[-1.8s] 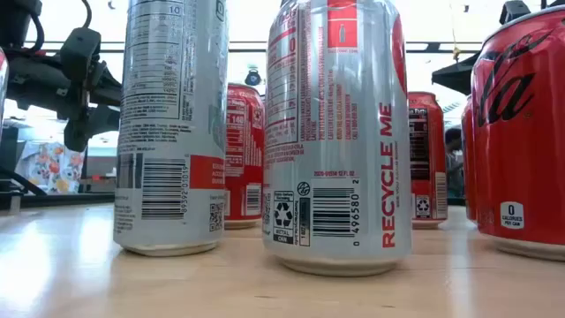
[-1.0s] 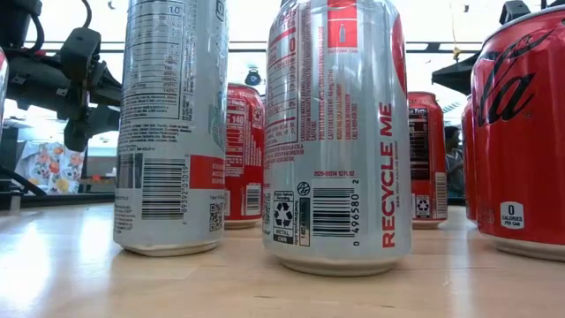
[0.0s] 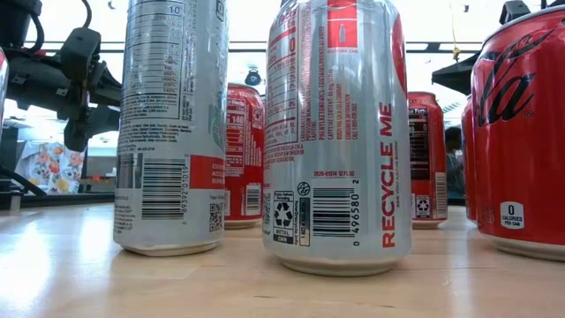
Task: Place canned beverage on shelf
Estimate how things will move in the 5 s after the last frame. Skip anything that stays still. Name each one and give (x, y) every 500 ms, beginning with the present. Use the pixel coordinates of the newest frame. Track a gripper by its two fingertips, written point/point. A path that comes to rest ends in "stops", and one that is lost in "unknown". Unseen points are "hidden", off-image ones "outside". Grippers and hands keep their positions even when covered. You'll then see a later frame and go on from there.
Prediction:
robot's left gripper: (146, 124)/(150, 108) (152, 103)/(155, 80) (158, 82)/(159, 59) outside outside outside outside outside outside outside (39, 40)/outside
robot's right gripper: (431, 77)/(431, 80) (431, 77)/(431, 80) (431, 76)/(431, 79) (432, 69)/(432, 72) (442, 36)/(440, 40) (449, 13)/(447, 17) (416, 1)/(416, 2) outside outside/(368, 6) outside/(367, 10) outside/(372, 5)

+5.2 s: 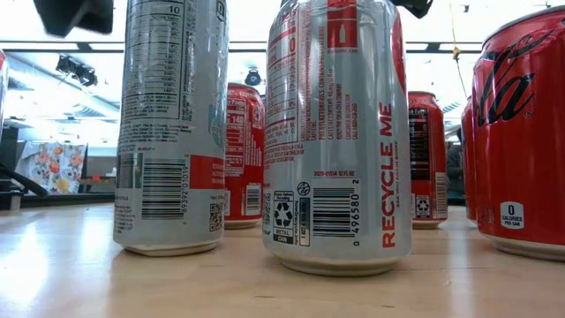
silver Diet Coke can: (2, 97) (2, 97) (2, 97) (1, 98) (3, 106) (10, 125) (40, 111) (87, 48) (175, 29) (235, 62) (241, 95)
robot's left gripper: (53, 32)/outside outside (29, 19)/outside (22, 52)/outside outside (2, 120)/outside (53, 113)/(25, 91) (89, 35)/outside (188, 29)/(213, 8) (234, 64)/(257, 50) (236, 92)/(256, 83)
robot's right gripper: outside/(378, 6) outside/(381, 11) outside/(381, 13) outside/(382, 13) outside/(382, 13) outside/(382, 12) outside/(381, 14) outside/(384, 13) outside/(383, 14) outside/(383, 16) (382, 5)/(380, 22)

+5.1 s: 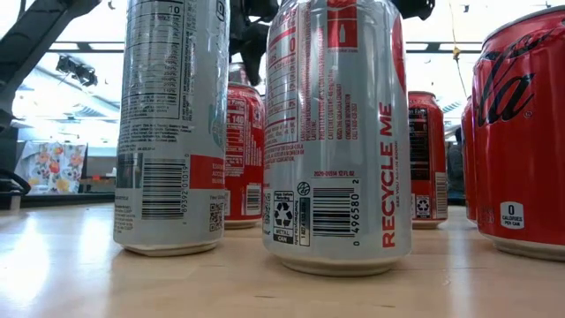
silver Diet Coke can: (240, 100) (240, 102) (237, 108) (235, 111) (232, 113) (230, 115) stops
robot's left gripper: (234, 93)/(253, 85) (233, 94)/(252, 85) (231, 94)/(252, 84) (226, 92)/(245, 86) (219, 94)/(239, 89) (221, 91)/(241, 86) (224, 71)/(245, 63) (225, 79)/(241, 70) (227, 90)/(243, 77) (227, 90)/(242, 81) (229, 90)/(238, 83)
robot's right gripper: (379, 7)/(378, 24) (372, 4)/(371, 21) (372, 4)/(371, 21) (372, 4)/(372, 21) (372, 3)/(372, 21) (372, 3)/(372, 21) (371, 1)/(371, 20) stops

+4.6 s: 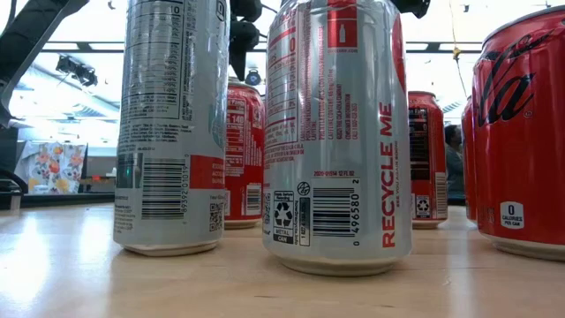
robot's left gripper: (228, 90)/(241, 81) (230, 90)/(237, 83) (235, 88)/(239, 83) (235, 88)/(242, 82) (241, 73)/(250, 66) (262, 40)/(273, 14) outside outside outside outside outside
robot's right gripper: outside/(371, 17) outside/(371, 17) outside/(372, 17) outside/(372, 16) outside/(372, 17) outside/(373, 18) outside/(386, 20) outside outside outside outside

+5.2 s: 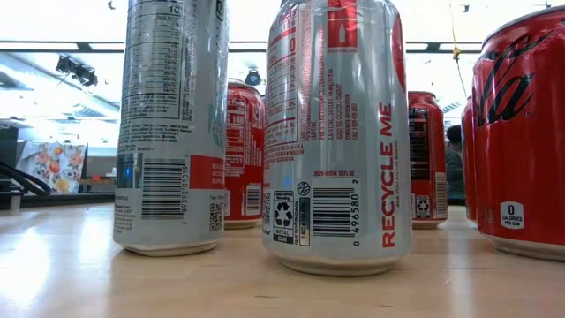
silver Diet Coke can: (337, 135) (339, 135) (350, 134) (332, 121) (351, 40) hidden (339, 11) (318, 47) (318, 77) (317, 88) (314, 92)
robot's left gripper: outside outside outside outside outside outside outside outside (264, 27)/(265, 17) (244, 38)/(245, 32) (234, 31)/(235, 24)
robot's right gripper: outside/(314, 20) (293, 4)/(327, 67) (336, 123)/(357, 149) (312, 123)/(325, 147) outside outside outside (316, 52)/(313, 65) (313, 75)/(314, 88) (317, 86)/(316, 97) (307, 80)/(309, 90)

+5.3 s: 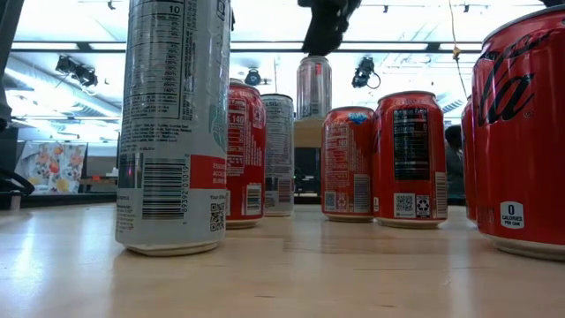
silver Diet Coke can: (314, 92) (314, 92) (314, 92) (314, 92) (314, 92) (305, 91) (296, 91) (290, 91) (285, 92) (275, 94) (270, 95)
robot's left gripper: (231, 32)/(232, 25) (246, 22)/(246, 10) (261, 48)/(268, 39) (270, 64)/(276, 56) (282, 84)/(291, 76) (282, 84)/(292, 77) (262, 83)/(271, 77) (236, 54)/(244, 47) (215, 36)/(222, 26) (205, 36)/(213, 26) (207, 34)/(214, 25)
robot's right gripper: (303, 52)/(307, 65) (336, 40)/(341, 52) (337, 85)/(344, 92) (344, 74)/(354, 83) (337, 84)/(349, 95) (331, 84)/(342, 95) (312, 95)/(324, 106) (318, 87)/(329, 99) (301, 91)/(313, 104) (285, 95)/(293, 105) (279, 92)/(284, 98)

